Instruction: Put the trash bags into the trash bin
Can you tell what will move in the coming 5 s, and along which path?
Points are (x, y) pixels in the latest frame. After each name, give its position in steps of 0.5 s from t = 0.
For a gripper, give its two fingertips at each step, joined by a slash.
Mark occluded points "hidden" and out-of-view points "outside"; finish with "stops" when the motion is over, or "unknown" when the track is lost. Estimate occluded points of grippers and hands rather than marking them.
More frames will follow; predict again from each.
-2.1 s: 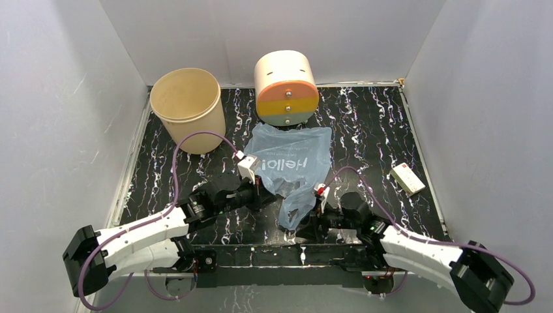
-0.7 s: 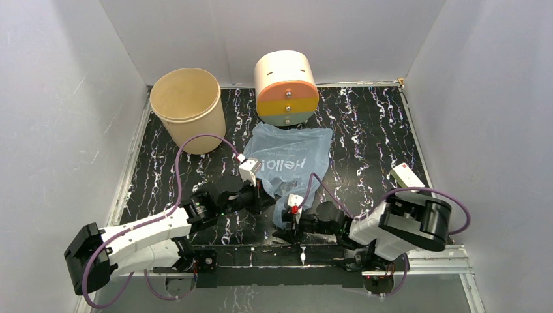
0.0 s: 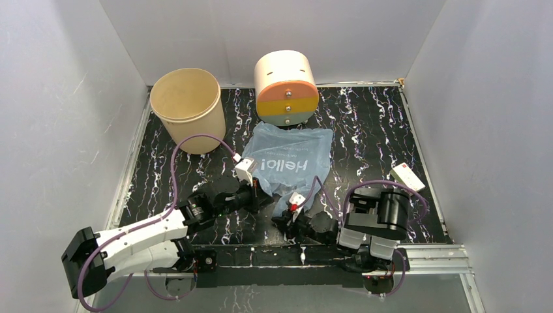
blue plastic trash bag: (289, 163) (287, 155) (286, 154) (284, 154) (281, 113) (297, 111) (285, 134) (261, 161) (270, 156) (280, 151) (274, 154)
robot's left gripper: (273, 198)/(274, 198) (263, 186)/(264, 186) (271, 100)/(273, 101) (257, 210)/(258, 211) (254, 138)/(255, 140) (291, 184)/(292, 185) (279, 192)/(280, 193) (300, 124)/(302, 126) (269, 221)/(270, 223) (259, 132)/(261, 133) (243, 154)/(244, 154)
robot's right gripper: (271, 217)/(271, 217) (289, 163)/(289, 163) (311, 96)/(311, 96) (318, 186)/(318, 186) (337, 134)/(337, 134) (313, 147)/(313, 147) (310, 170)/(310, 170) (317, 91)/(317, 91) (328, 187)/(328, 187) (339, 117)/(339, 117) (327, 162)/(327, 162)

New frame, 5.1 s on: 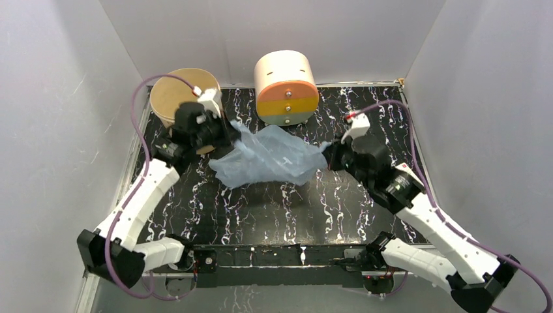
blue plastic trash bag: (269, 157) (273, 160) (277, 163) (282, 166) (281, 169) (280, 171) (295, 180) (302, 187) (300, 187) (295, 173) (296, 164)
robot's left gripper: (240, 135)/(242, 134) (242, 137)/(243, 138) (254, 152)/(255, 153) (275, 175)/(276, 175) (226, 136)/(228, 136) (256, 159)/(257, 159) (271, 169)/(272, 169) (270, 173)/(271, 173) (260, 197)/(261, 197) stops
robot's right gripper: (323, 149)/(323, 149) (338, 136)/(338, 136) (324, 143)/(324, 143) (296, 176)/(296, 176) (291, 210)/(291, 210) (279, 167)/(280, 166) (277, 175)/(281, 173) (292, 204)/(298, 199) (311, 244)/(325, 247) (300, 214)/(305, 217) (296, 173)/(308, 175)

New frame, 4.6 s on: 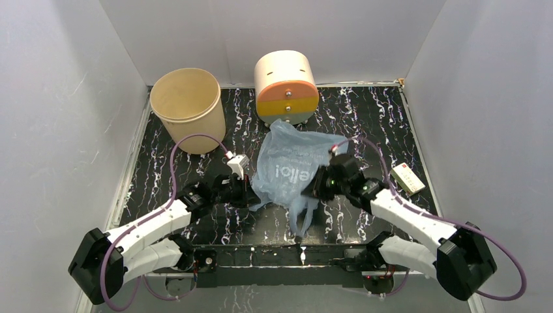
blue plastic trash bag: (294, 169) (296, 163) (298, 162) stops
robot's left gripper: (260, 200)/(261, 200) (264, 199)/(265, 199) (264, 199)/(265, 199) (263, 199)/(264, 199) (262, 199)/(263, 199) (262, 200)/(263, 200) (262, 201)/(263, 201) (263, 201)/(264, 201) (263, 201)/(264, 201) (274, 204)/(275, 204) (279, 202)/(279, 203)
robot's right gripper: (302, 192)/(304, 193) (298, 191)/(310, 191) (297, 221)/(307, 215) (300, 217)/(313, 213) (312, 217)/(329, 217) (316, 228)/(334, 230) (301, 224)/(311, 222) (292, 238)/(299, 231) (295, 223)/(295, 223) (278, 197)/(279, 197) (269, 192)/(273, 192)

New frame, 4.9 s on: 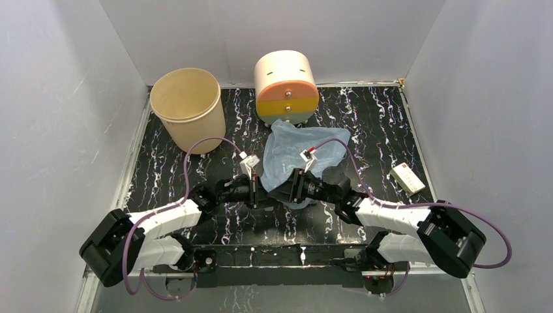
blue plastic trash bag: (302, 159) (302, 161) (301, 160) (300, 159) (299, 160) (299, 161) (299, 162) (299, 163) (299, 163) (310, 156) (335, 139)
robot's left gripper: (278, 203)/(279, 203) (280, 200)/(280, 200) (280, 199)/(281, 199) (282, 200)/(283, 201) (280, 197)/(282, 198) (279, 201)/(280, 202) (280, 198)/(281, 198) (281, 198)/(281, 198) (281, 194)/(283, 195) (268, 181)/(282, 187) (243, 175)/(265, 179)
robot's right gripper: (268, 193)/(272, 193) (272, 191)/(279, 192) (267, 190)/(270, 191) (266, 177)/(268, 179) (268, 179)/(268, 179) (275, 170)/(275, 170) (272, 178)/(274, 181) (267, 175)/(270, 176) (269, 179)/(269, 179) (298, 158)/(298, 158) (358, 120)/(358, 120)

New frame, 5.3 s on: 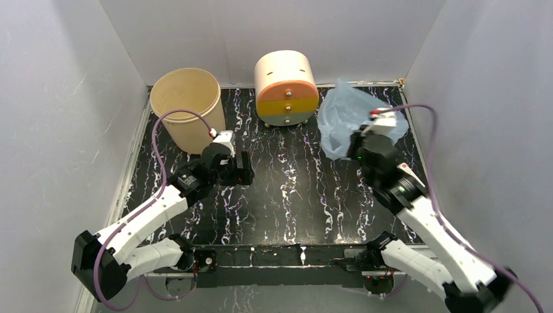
blue plastic trash bag: (357, 121) (355, 140) (354, 153) (352, 155) (352, 156) (351, 156) (349, 156) (340, 157) (338, 162) (335, 169) (337, 175)
beige trash bin: (188, 110) (188, 110) (188, 110) (188, 110) (196, 115) (218, 128) (238, 144) (246, 160) (246, 157) stops
robot's left gripper: (230, 173)/(253, 173) (194, 163)/(219, 152) (164, 140)/(191, 125) (141, 127)/(163, 109) (150, 125)/(167, 114) (165, 124)/(167, 123) (206, 141)/(208, 140) (205, 146)/(208, 146) (206, 147)/(208, 147) (209, 143)/(211, 142) (208, 138)/(211, 138)
robot's right gripper: (352, 135)/(352, 135) (348, 149)/(348, 149) (339, 149)/(339, 149) (332, 153)/(332, 153) (332, 154)/(332, 154) (333, 156)/(333, 156) (336, 151)/(336, 151) (338, 144)/(338, 144) (338, 142)/(338, 142) (332, 140)/(332, 140) (344, 140)/(344, 140)

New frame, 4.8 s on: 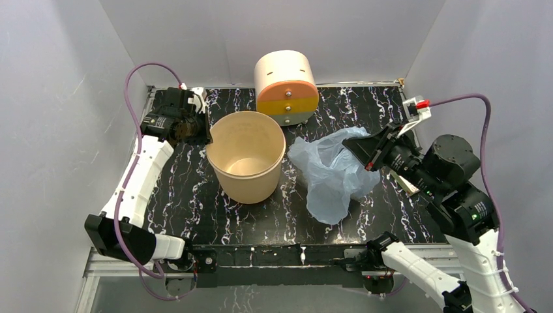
blue plastic trash bag: (334, 172) (344, 180) (327, 189) (324, 202) (313, 199) (313, 194) (313, 194) (316, 193) stops
robot's left gripper: (209, 140)/(212, 140) (204, 137)/(217, 136) (192, 139)/(214, 136) (222, 169)/(236, 175) (242, 188)/(252, 197) (258, 201)/(271, 215) (263, 197)/(275, 214) (267, 201)/(275, 218) (263, 194)/(274, 216) (270, 196)/(279, 219) (268, 188)/(279, 212)
robot's right gripper: (343, 138)/(343, 138) (335, 148)/(335, 148) (321, 165)/(321, 165) (326, 184)/(326, 184) (309, 161)/(309, 161) (309, 156)/(309, 156) (307, 158)/(307, 158) (303, 159)/(303, 159) (300, 158)/(300, 158) (296, 162)/(296, 162) (301, 169)/(301, 169)

